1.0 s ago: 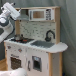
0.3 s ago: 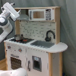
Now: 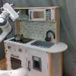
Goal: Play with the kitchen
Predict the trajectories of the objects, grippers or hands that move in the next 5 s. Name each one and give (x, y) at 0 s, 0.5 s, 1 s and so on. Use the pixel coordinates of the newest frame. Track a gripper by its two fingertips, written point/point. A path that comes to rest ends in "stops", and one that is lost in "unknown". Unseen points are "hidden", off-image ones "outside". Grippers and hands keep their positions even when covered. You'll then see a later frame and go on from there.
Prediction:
white toy microwave door: (41, 15) (41, 15) (41, 15) (41, 15) (41, 15) (41, 15) (41, 15) (41, 15) (41, 15) (42, 15) (43, 16)
gripper: (14, 4)/(19, 10) (14, 5)/(18, 11) (14, 7)/(18, 14) (16, 9)/(20, 16) (20, 14)/(20, 14) (27, 14)/(27, 14) (32, 14)/(32, 14) (33, 16)/(33, 16) (33, 17)/(33, 17) (34, 19)/(34, 19) (35, 20)/(35, 20)

